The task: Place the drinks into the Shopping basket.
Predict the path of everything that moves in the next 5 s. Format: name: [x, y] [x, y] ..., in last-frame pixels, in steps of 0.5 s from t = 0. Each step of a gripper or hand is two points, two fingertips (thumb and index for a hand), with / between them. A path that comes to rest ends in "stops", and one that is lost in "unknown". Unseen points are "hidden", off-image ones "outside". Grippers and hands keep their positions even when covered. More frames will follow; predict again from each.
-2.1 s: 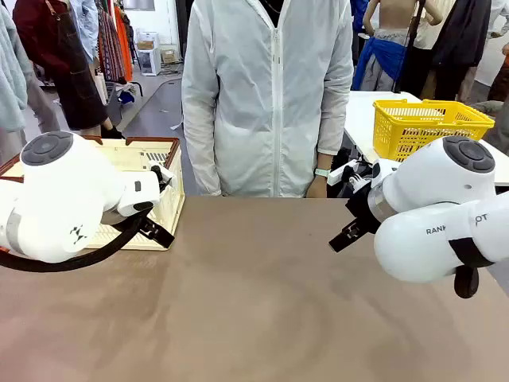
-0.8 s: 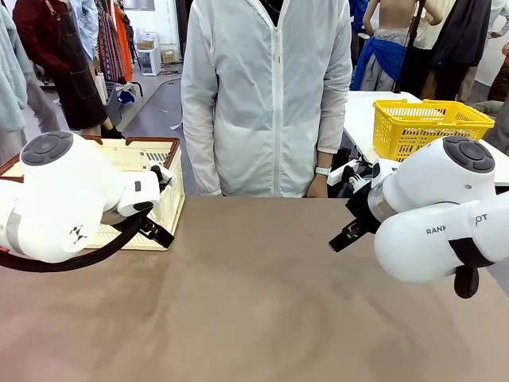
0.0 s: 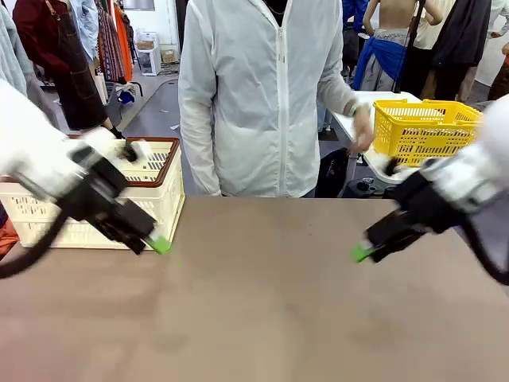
blue drink can: hidden hidden hidden [440, 79] [404, 107] [334, 204] [320, 238] stops
hand on the right: [355, 142]/[355, 152] [420, 116]/[412, 126] [424, 103]/[421, 113] [437, 64]/[433, 79] [414, 85]/[417, 109] [324, 196]/[327, 216] [289, 237]/[310, 257] [290, 238]/[314, 258] [288, 218]/[306, 233] [285, 186]/[290, 192] [289, 193]/[295, 200]
robot's left gripper: [169, 258]/[147, 255] [4, 162]/[14, 190] outside outside outside outside outside outside outside outside [102, 159]/[86, 189]
robot's right gripper: [365, 262]/[344, 263] [503, 220]/outside outside outside stops

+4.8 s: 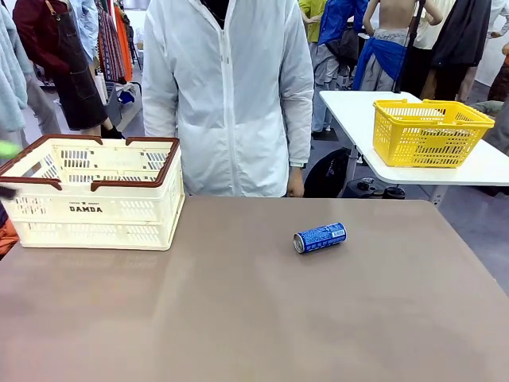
green and white drink can: hidden hidden hidden hidden hidden [424, 128] [410, 120] [408, 176] [425, 275] [425, 298] [415, 293]
hand on the left: outside outside outside outside outside [225, 201]/[218, 207] [225, 201]/[218, 207] [220, 197]/[213, 202] [222, 193]/[216, 197] [223, 192]/[217, 196] [217, 193]/[211, 197]
hand on the right: [289, 193]/[293, 200] [291, 193]/[296, 200] [293, 193]/[299, 200] [347, 155]/[355, 159] [438, 114]/[430, 122] [435, 110]/[424, 121] [419, 99]/[416, 119] [403, 165]/[426, 175] [412, 266]/[446, 277] [411, 287]/[446, 298] [386, 236]/[408, 244]
robot's left gripper: [2, 160]/[6, 197] [211, 183]/[176, 192] [226, 187]/[189, 192] [277, 183]/[235, 193] [315, 212]/[277, 216] [326, 215]/[296, 205] [331, 220]/[306, 208] [323, 210]/[303, 196] [268, 191]/[258, 183] [151, 242]/[159, 226] [208, 225]/[204, 213]

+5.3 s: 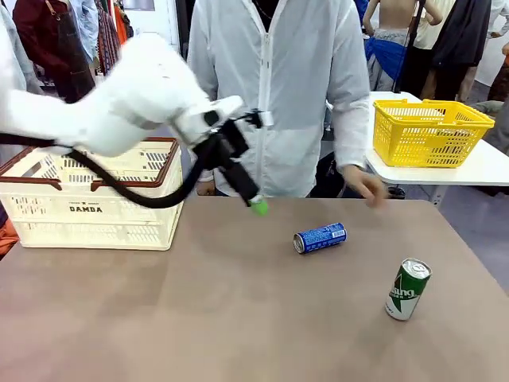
blue drink can: [320, 238] [320, 238] [320, 238] [320, 238] [319, 237] [318, 236] [294, 198] [255, 134] [103, 124] [55, 168] [56, 173]
hand on the right: [368, 198]/[379, 205] [303, 192]/[310, 197] [294, 193]/[301, 199] [286, 195]/[292, 201] [286, 196]/[292, 202] [295, 197]/[301, 202] [314, 188]/[320, 194] [340, 173]/[344, 180] [446, 103]/[442, 114] [437, 120]/[435, 132] [426, 114]/[418, 124]
robot's left gripper: [262, 212]/[253, 203] [317, 224]/[303, 210] [326, 237]/[314, 220] [327, 248]/[316, 228] [326, 249]/[316, 231] [324, 247]/[318, 236] [323, 242]/[316, 231] [282, 152]/[270, 146] [118, 129]/[99, 129] [79, 166]/[55, 168] [72, 177]/[47, 179]

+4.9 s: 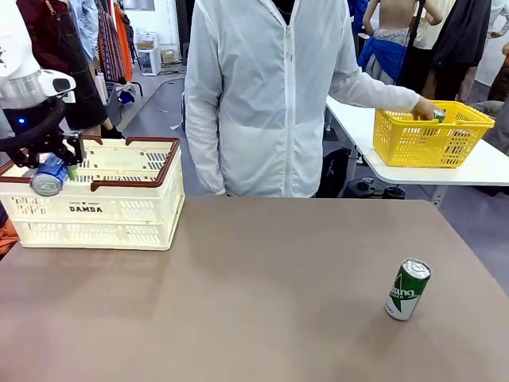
blue drink can: [52, 174] [71, 172] [91, 170] [107, 171] [111, 182] [115, 192] [129, 203] [139, 204] stops
green and white drink can: [434, 125] [375, 130] [315, 135] [265, 150] [255, 205] [246, 260] [242, 283] stops
hand on the left: outside outside outside [261, 148]/[265, 164] [259, 202]/[250, 218] [257, 257]/[234, 271] [258, 277]/[226, 292] [259, 275]/[223, 291] [248, 244]/[225, 258] [233, 192]/[229, 202] outside
hand on the right: [437, 113]/[429, 122] [381, 118]/[372, 133] [324, 123]/[314, 144] [281, 133]/[272, 157] [294, 159]/[292, 176] [307, 185]/[311, 195] [315, 195]/[321, 201] [316, 195]/[321, 201] [306, 198]/[312, 204] [290, 202]/[297, 208] [278, 198]/[284, 205]
robot's left gripper: [73, 177]/[48, 179] [82, 166]/[58, 167] [109, 157]/[89, 158] [124, 177]/[104, 178] [131, 193]/[112, 193] [134, 192]/[107, 191] [131, 181]/[99, 181] [99, 140]/[67, 147] outside outside outside

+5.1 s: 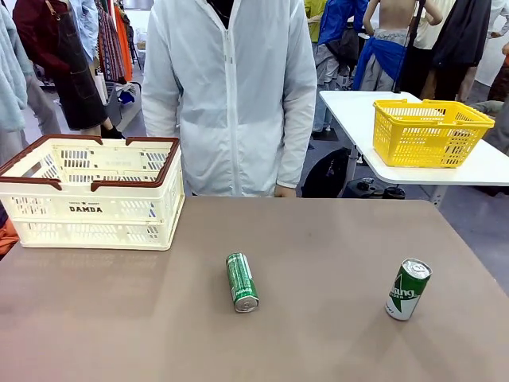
green and white drink can: [409, 289] [409, 289] [409, 289] [409, 289] [409, 289] [409, 289] [409, 289] [409, 289] [410, 289] [408, 282] [393, 244]
hand on the right: [275, 197]/[282, 204] [281, 197]/[288, 204] [287, 198]/[293, 206] [299, 198]/[305, 204] [311, 197]/[318, 202] stops
robot's right gripper: outside outside outside [491, 242]/[463, 246] [485, 236]/[458, 240] [457, 265]/[422, 269] [443, 272]/[403, 274] [435, 280]/[395, 283] [430, 284]/[397, 286] [425, 285]/[400, 286] [435, 255]/[410, 256]

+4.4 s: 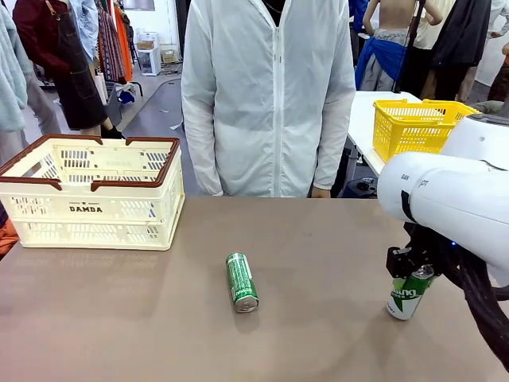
green and white drink can: [410, 290] [396, 251] [378, 221] [341, 226] [305, 230] [214, 253] [188, 284] [185, 280] stops
hand on the right: [312, 200]/[318, 206] [310, 200]/[317, 206] [309, 200]/[316, 206] outside outside [306, 201]/[313, 208] outside outside outside [440, 123]/[437, 135] [451, 111]/[448, 123]
robot's right gripper: [425, 285]/[400, 286] [433, 268]/[408, 269] [372, 209]/[349, 213] [356, 211]/[334, 215] [311, 225]/[284, 227] [231, 244]/[202, 248] [200, 275]/[173, 281] [202, 270]/[168, 276] [209, 247]/[164, 252] [315, 201]/[274, 188] [437, 217]/[431, 176]

